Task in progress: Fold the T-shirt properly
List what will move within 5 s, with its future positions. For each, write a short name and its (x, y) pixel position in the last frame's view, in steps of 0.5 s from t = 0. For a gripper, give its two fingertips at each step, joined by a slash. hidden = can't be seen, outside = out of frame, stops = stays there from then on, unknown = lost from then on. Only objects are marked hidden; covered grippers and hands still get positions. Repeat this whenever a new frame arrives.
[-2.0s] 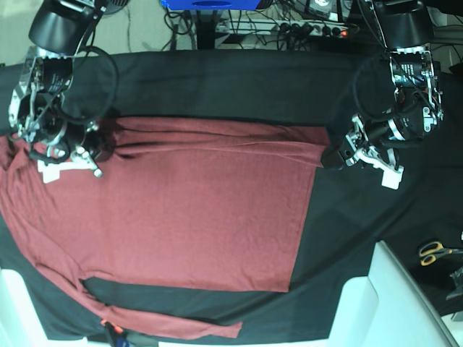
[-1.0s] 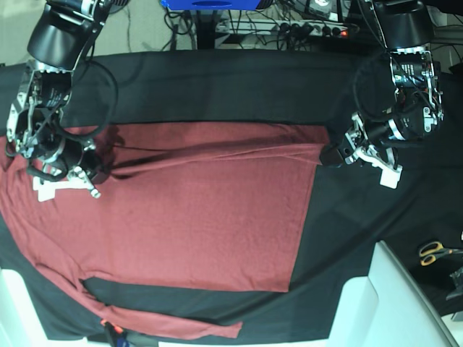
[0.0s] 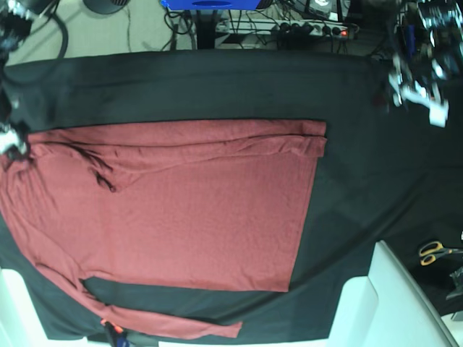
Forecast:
robot's left gripper: (381, 102)/(375, 110) (347, 74)/(333, 71) (352, 79)/(338, 79) (352, 79)/(339, 79) (353, 79)/(339, 79) (352, 77)/(339, 77) (352, 77)/(339, 77) (352, 77)/(339, 76) (352, 77)/(339, 76) (352, 77)/(339, 77) (350, 80)/(327, 82)
robot's right gripper: (18, 165)/(10, 153) (85, 140)/(71, 138) outside (8, 153)/(8, 152) outside outside outside (11, 166)/(10, 166) outside outside outside

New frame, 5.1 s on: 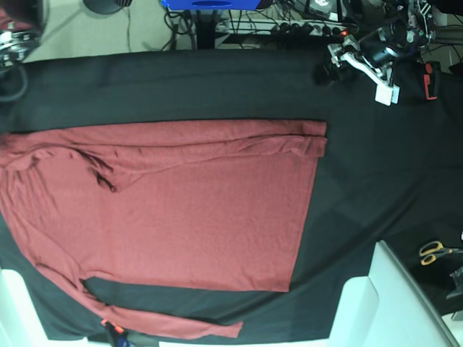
red long-sleeved T-shirt: (158, 211) (158, 211) (158, 211) (158, 211) (158, 211) (159, 208) (163, 199) (168, 179) (171, 164) (171, 161) (172, 158)
robot's left gripper: (344, 80)/(321, 84) (345, 82)/(324, 85) (341, 100)/(321, 105) (328, 122)/(310, 131) (316, 137)/(301, 149) (315, 140)/(314, 141) (331, 120)/(330, 120) (340, 100)/(340, 101) (345, 88)/(344, 88) (344, 77)/(343, 77) (354, 73)/(334, 81)
robot's right gripper: outside outside outside outside outside (1, 153)/(1, 152) outside outside outside outside outside

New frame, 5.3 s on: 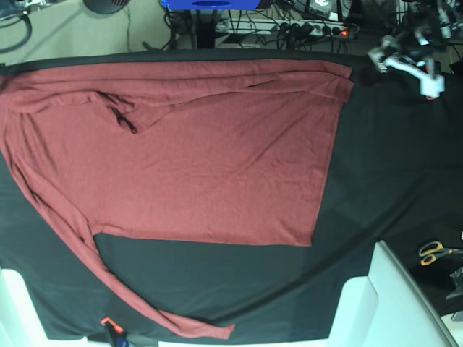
robot's left gripper: (387, 72)/(366, 85) (405, 93)/(383, 104) (377, 141)/(349, 144) (381, 134)/(352, 136) (380, 129)/(350, 131) (380, 129)/(349, 131) (380, 136)/(350, 138) (379, 137)/(349, 139) (379, 132)/(350, 136) (379, 132)/(350, 136) (376, 157)/(349, 166)
robot's right gripper: outside outside (16, 204)/outside (24, 193)/(7, 183) (16, 189)/(16, 189) (12, 187)/(12, 187) (7, 159)/(7, 159) (16, 157)/(1, 152) (44, 191)/(26, 187) (45, 188)/(29, 182) (37, 184)/(37, 184)

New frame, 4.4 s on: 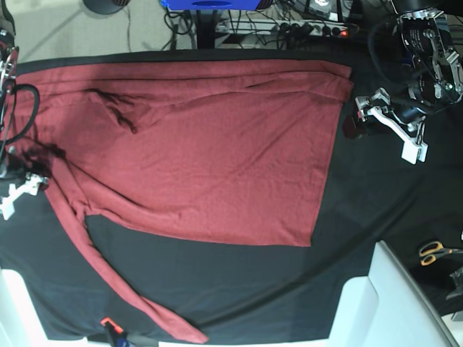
red long-sleeved T-shirt: (174, 153) (174, 153) (174, 151) (174, 150) (174, 148) stops
robot's left gripper: (379, 132)/(350, 135) (378, 154)/(351, 160) (349, 189)/(324, 201) (310, 186)/(295, 191) (314, 168)/(314, 168) (321, 151)/(321, 151) (336, 156)/(311, 157) (364, 191)/(339, 202) (340, 195)/(316, 207) (318, 197)/(311, 201) (322, 207)/(321, 207)
robot's right gripper: (45, 189)/(28, 183) (37, 184)/(36, 184) (37, 184)/(37, 184) (37, 184)/(36, 184) (37, 184)/(37, 183) (37, 184)/(37, 183) (37, 183)/(37, 183) (37, 184)/(37, 183) (37, 183)/(37, 183) (37, 183)/(37, 183) (35, 192)/(34, 192)

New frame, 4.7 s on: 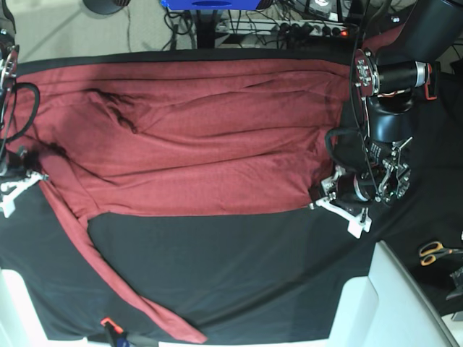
red long-sleeved T-shirt: (174, 143) (174, 146) (174, 150) (173, 152) (173, 152) (172, 152) (171, 147) (169, 137) (167, 131) (165, 127) (163, 123)
robot's left gripper: (317, 199)/(316, 200) (321, 218)/(320, 218) (332, 235)/(332, 235) (333, 237)/(332, 238) (334, 243)/(333, 243) (332, 235)/(331, 236) (324, 210)/(323, 210) (327, 184)/(326, 184) (331, 171)/(330, 171) (343, 156)/(342, 156) (341, 139)/(340, 139)
robot's right gripper: (37, 183)/(37, 183) (33, 197)/(33, 197) (30, 215)/(29, 215) (26, 232)/(25, 232) (39, 237)/(38, 237) (28, 235)/(28, 235) (32, 208)/(31, 208) (20, 192)/(19, 192) (20, 173)/(19, 173) (12, 162)/(12, 161) (14, 141)/(14, 141)

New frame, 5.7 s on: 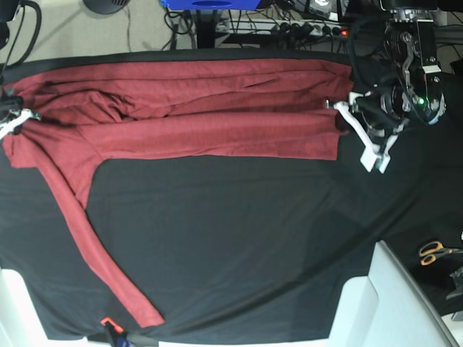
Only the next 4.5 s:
robot's left gripper: (341, 126)/(340, 126) (339, 112)/(338, 112) (337, 102)/(336, 102) (329, 105)/(328, 104) (330, 104)/(329, 104) (362, 110)/(325, 105) (423, 103)/(390, 109) (418, 103)/(384, 106) (415, 103)/(381, 106) (412, 103)/(379, 107)
robot's right gripper: (16, 136)/(16, 136) (2, 134)/(1, 134) (5, 129)/(5, 129) (6, 153)/outside (11, 169)/outside (50, 227)/(36, 225) (65, 220)/(51, 218) (62, 216)/(62, 216) (72, 221)/(71, 221) (91, 177)/(91, 177)

